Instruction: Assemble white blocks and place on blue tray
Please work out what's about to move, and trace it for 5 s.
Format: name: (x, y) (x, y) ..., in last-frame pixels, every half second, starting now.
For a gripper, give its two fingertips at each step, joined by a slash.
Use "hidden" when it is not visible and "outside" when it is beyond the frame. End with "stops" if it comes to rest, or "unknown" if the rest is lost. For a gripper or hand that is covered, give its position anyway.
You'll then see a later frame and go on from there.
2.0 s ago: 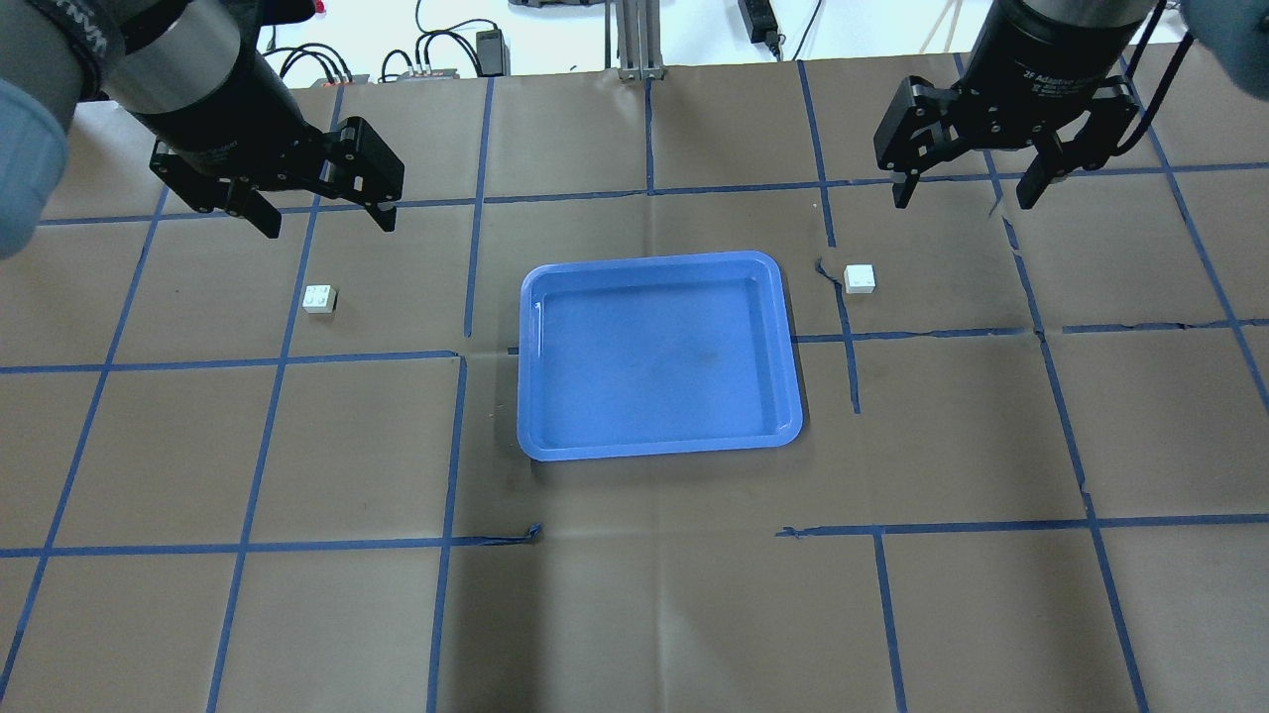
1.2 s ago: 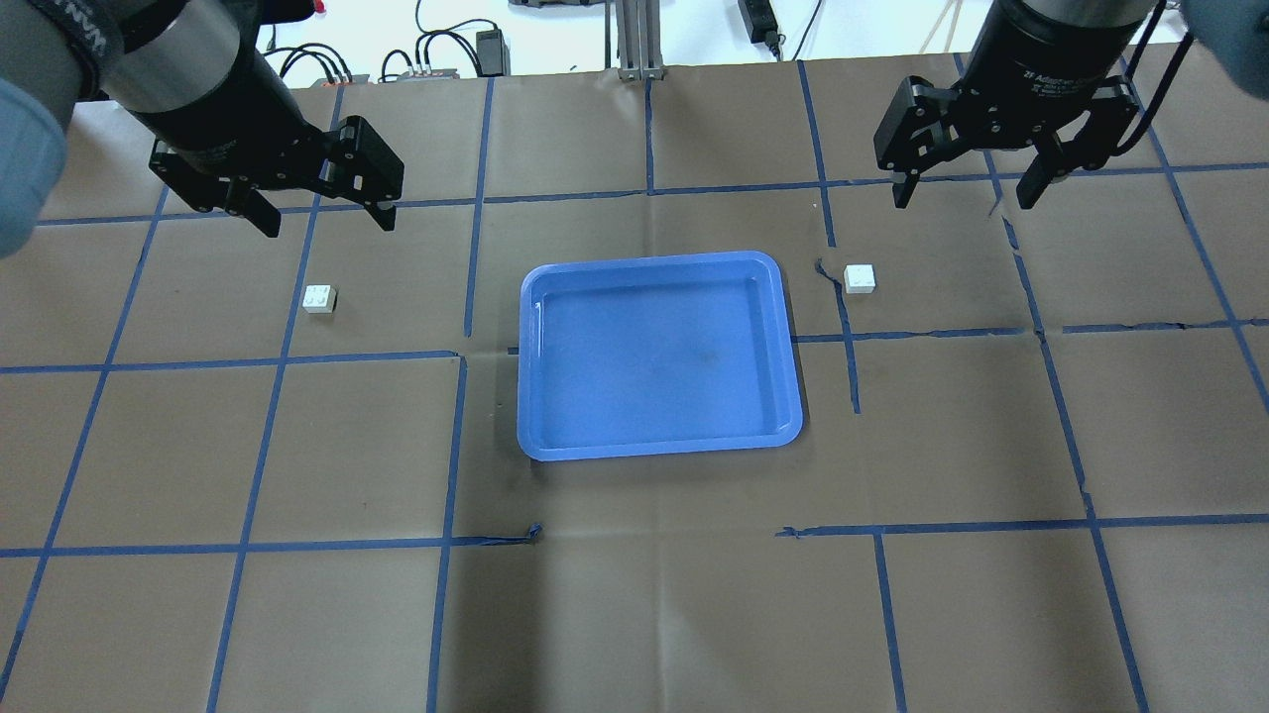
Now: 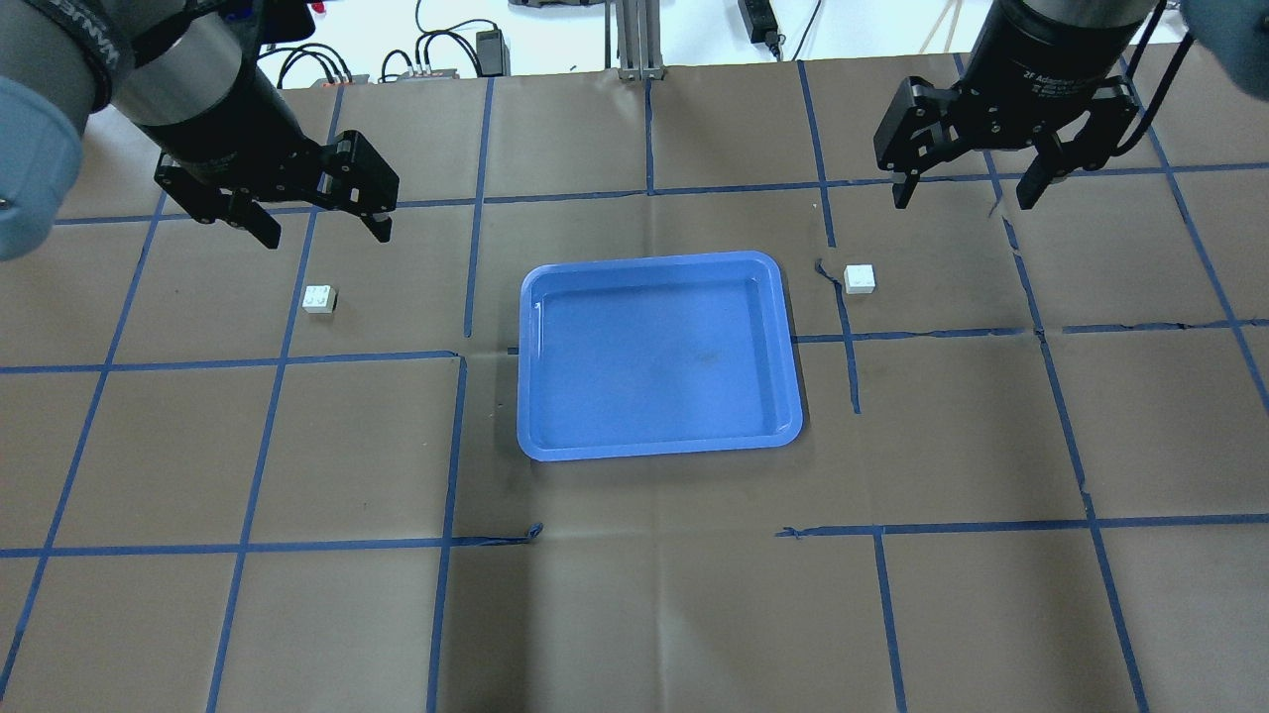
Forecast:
white block: (319, 299) (319, 299) (319, 299) (318, 299) (315, 299) (312, 299) (366, 294) (448, 285) (529, 277) hidden hidden
robot's left gripper: (282, 239)/(382, 232) (246, 234)/(328, 230) (270, 246)/(335, 243) (275, 278)/(335, 275) (284, 295)/(340, 291) (299, 301)/(333, 299) (304, 292)/(327, 291) (411, 262)/(434, 269) (554, 282)/(569, 301) (613, 323)/(618, 346) (659, 342)/(663, 365)
robot's right gripper: (903, 199)/(1017, 201) (903, 199)/(1017, 201) (905, 206)/(1015, 197) (921, 224)/(1007, 181) (949, 241)/(975, 167) (972, 230)/(954, 157) (970, 250)/(942, 186) (935, 272)/(916, 208) (906, 292)/(898, 230) (883, 303)/(877, 244) (877, 312)/(870, 254)

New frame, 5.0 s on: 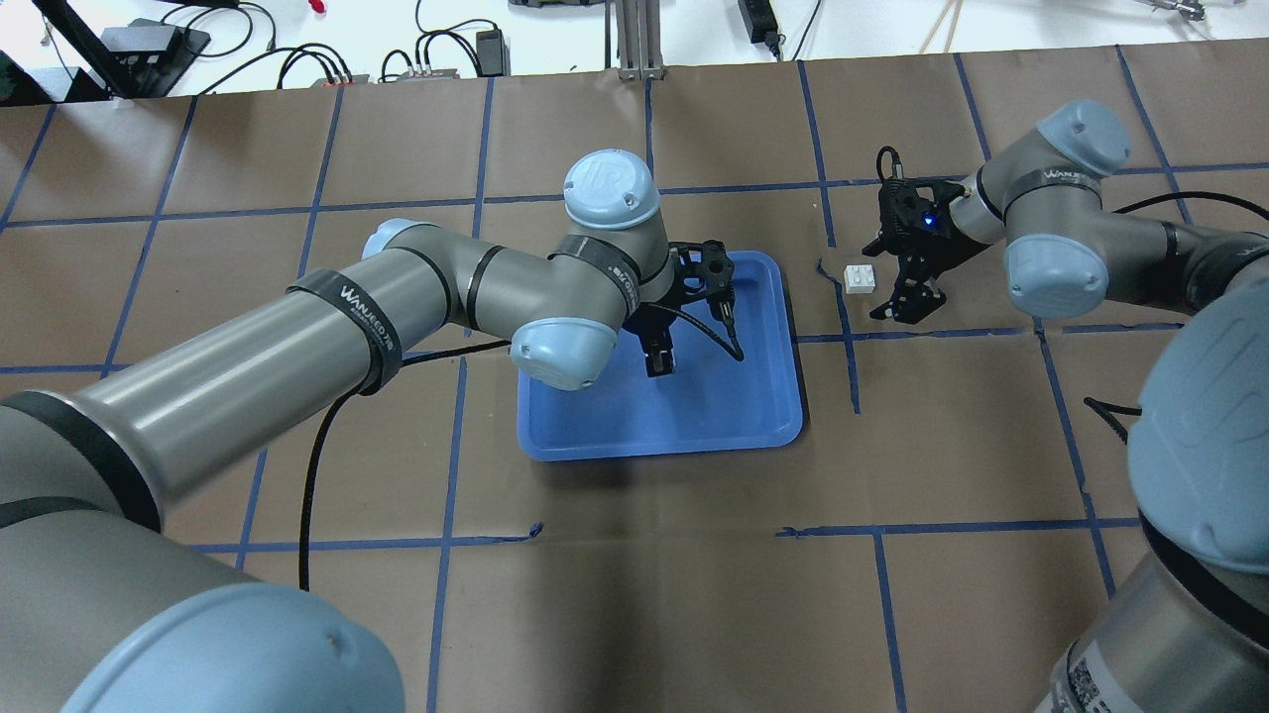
white block: (859, 279) (859, 279) (859, 277) (859, 267) (861, 254) (797, 283) (734, 313) (692, 335) (691, 343) (689, 350) (687, 358)
robot's left gripper: (659, 342)/(663, 365) (670, 349)/(674, 373) (667, 348)/(671, 373) (661, 321)/(672, 382) (621, 291)/(636, 358) (491, 267)/(520, 342) (369, 275)/(429, 335) (297, 267)/(396, 276) (284, 264)/(388, 260) stops
robot's right gripper: (877, 312)/(870, 254) (874, 302)/(870, 254) (871, 288)/(869, 263) (872, 281)/(870, 258) (867, 253)/(866, 229) (797, 271)/(797, 247) (718, 320)/(720, 295) (704, 351)/(705, 326) (705, 359)/(705, 335) (704, 365)/(704, 340) (700, 372)/(700, 347)

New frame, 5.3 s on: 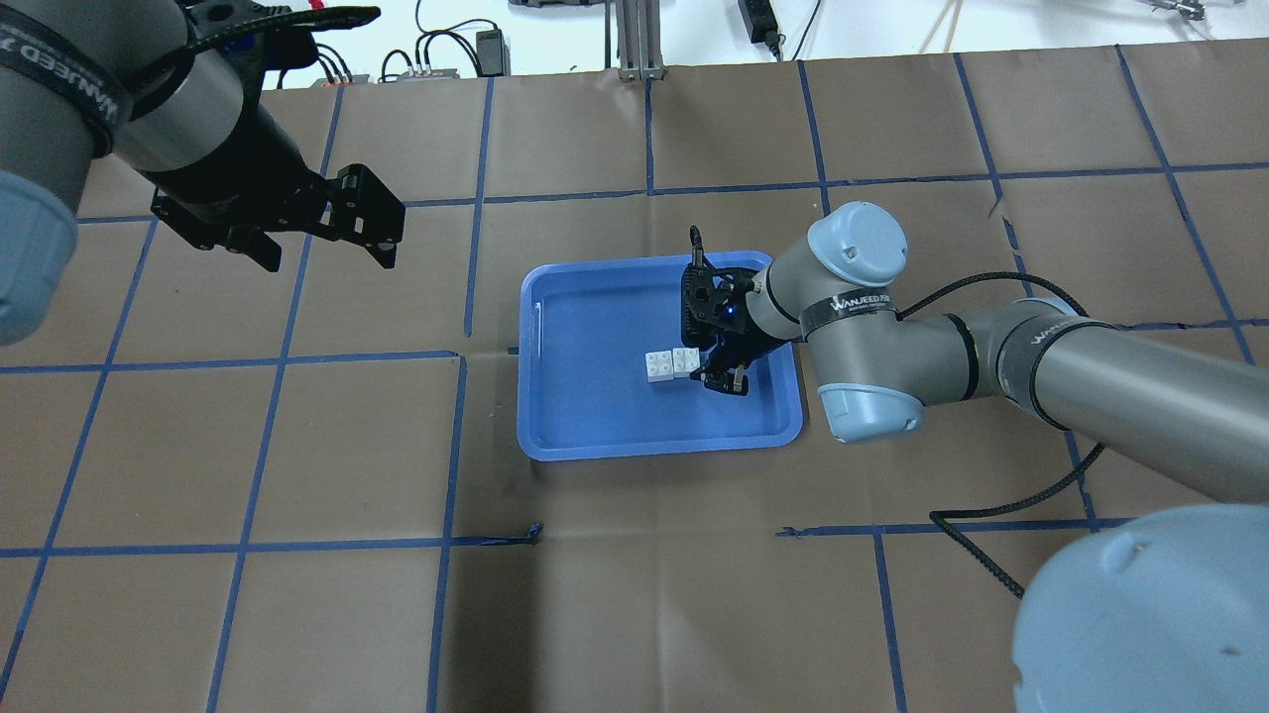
robot's right gripper: (699, 376)/(699, 351) (698, 375)/(699, 351) (697, 376)/(699, 351) (697, 377)/(699, 351) (697, 379)/(699, 348) (700, 381)/(703, 325) (712, 354)/(720, 290) (755, 303)/(771, 239) (828, 249)/(874, 193) (871, 217)/(966, 194) (905, 209)/(1019, 201)

